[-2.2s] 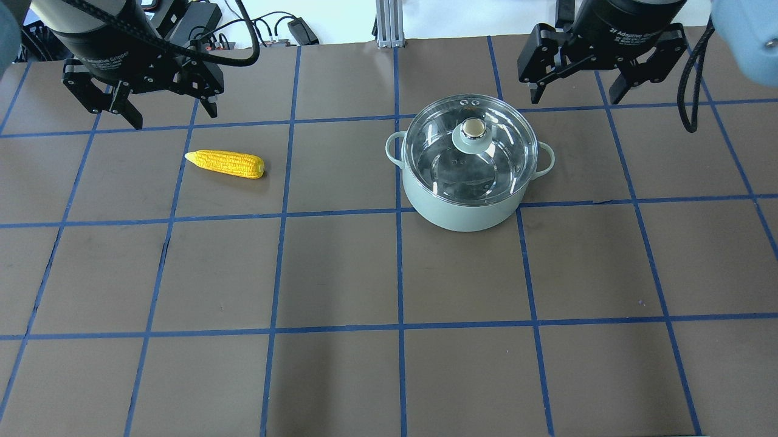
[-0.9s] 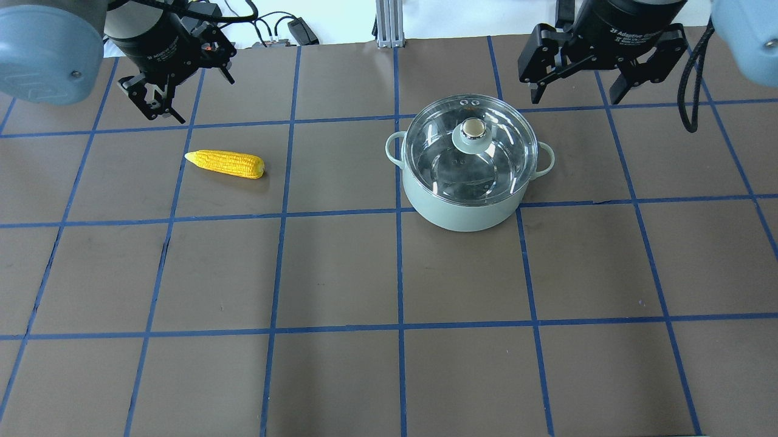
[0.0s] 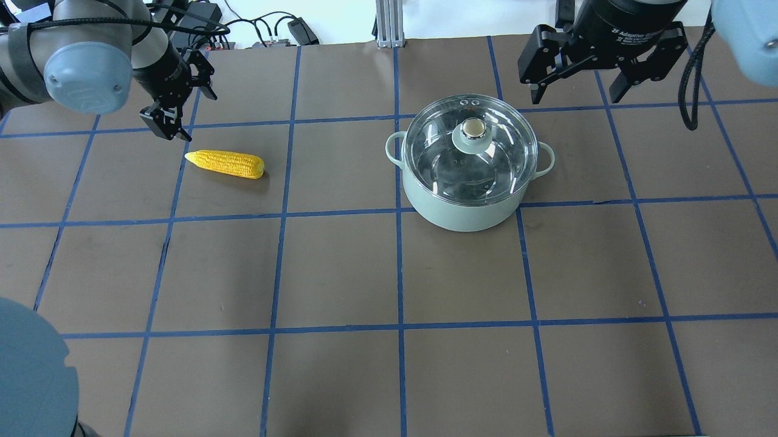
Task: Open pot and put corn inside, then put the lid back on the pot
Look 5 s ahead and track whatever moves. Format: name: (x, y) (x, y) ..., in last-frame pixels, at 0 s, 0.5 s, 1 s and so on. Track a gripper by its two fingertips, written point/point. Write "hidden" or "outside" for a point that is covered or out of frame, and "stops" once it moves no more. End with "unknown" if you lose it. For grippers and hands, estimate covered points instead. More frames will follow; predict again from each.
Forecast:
yellow corn cob: (227, 164) (227, 164) (227, 164) (227, 164) (227, 164) (227, 164) (224, 163) (213, 157) (194, 141) (182, 131) (178, 132)
robot's left gripper: (189, 138)/(212, 100) (199, 148)/(220, 112) (207, 156)/(227, 122) (216, 165)/(235, 132) (219, 173)/(237, 141) (221, 183)/(238, 153) (229, 181)/(238, 163) (218, 171)/(227, 155) (203, 155)/(210, 142) (190, 147)/(197, 132) (188, 148)/(196, 133)
robot's right gripper: (538, 97)/(610, 95) (538, 96)/(611, 95) (538, 96)/(611, 95) (538, 96)/(610, 95) (536, 97)/(608, 96) (513, 88)/(577, 91) (460, 95)/(511, 104) (449, 116)/(498, 125) (453, 130)/(502, 138) (455, 133)/(498, 139) (462, 135)/(488, 139)

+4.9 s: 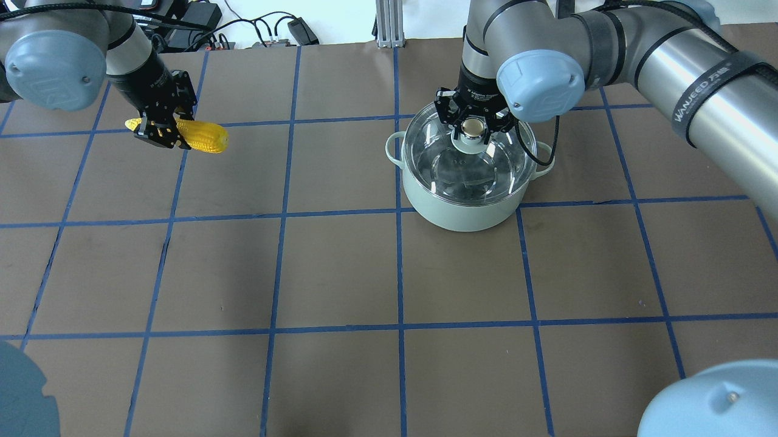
yellow corn cob: (179, 132) (177, 132) (176, 131) (196, 129) (265, 121) (347, 114) (395, 118) (443, 122) (472, 128) (476, 138) (480, 143)
glass pot lid: (470, 148) (469, 144) (514, 131) (618, 125) (697, 128) (720, 132) stops
robot's left gripper: (188, 148)/(196, 134) (187, 148)/(194, 133) (183, 147)/(191, 131) (201, 145)/(206, 129) (273, 136)/(277, 119) (361, 128)/(364, 109) (417, 122)/(419, 103) (466, 123)/(469, 104) (476, 142)/(478, 124) (483, 156)/(485, 139) (484, 160)/(487, 137)
robot's right gripper: (460, 135)/(491, 140) (460, 128)/(486, 133) (498, 112)/(526, 116) (615, 106)/(646, 107) (704, 110)/(737, 108) (726, 115)/(757, 111) stops

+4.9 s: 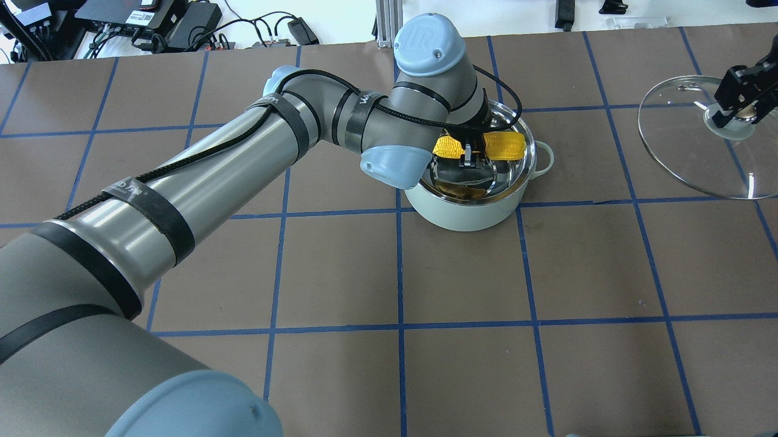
yellow corn cob: (479, 146) (482, 135) (470, 159) stops
glass pot lid: (722, 137) (722, 137) (722, 136) (717, 132) (685, 120) (621, 106) (538, 110) (483, 124) (471, 136) (470, 143) (469, 147)
robot's left gripper: (484, 161)/(487, 139) (486, 150)/(490, 123) (477, 148)/(488, 116) (457, 143)/(478, 107) (347, 104)/(391, 72) (273, 91)/(324, 67) (245, 106)/(301, 92) (199, 107)/(260, 96) (176, 130)/(239, 127) (168, 150)/(231, 147) (161, 156)/(223, 152)
robot's right gripper: (725, 120)/(755, 116) (725, 120)/(755, 116) (725, 120)/(755, 116) (724, 115)/(755, 112) (694, 101)/(726, 99) (623, 88)/(655, 86) (522, 92)/(551, 94) (476, 106)/(503, 110) (461, 120)/(487, 125) (461, 129)/(487, 133) (461, 132)/(487, 136)

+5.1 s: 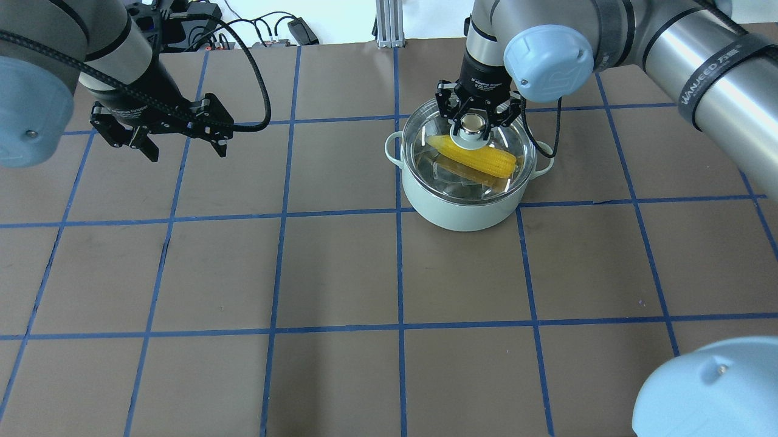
robot's right gripper: (461, 132)/(487, 136) (462, 129)/(488, 133) (463, 131)/(489, 135) (464, 129)/(498, 134) (470, 106)/(523, 111) (540, 86)/(608, 86) (548, 97)/(621, 95) (538, 102)/(610, 98) stops

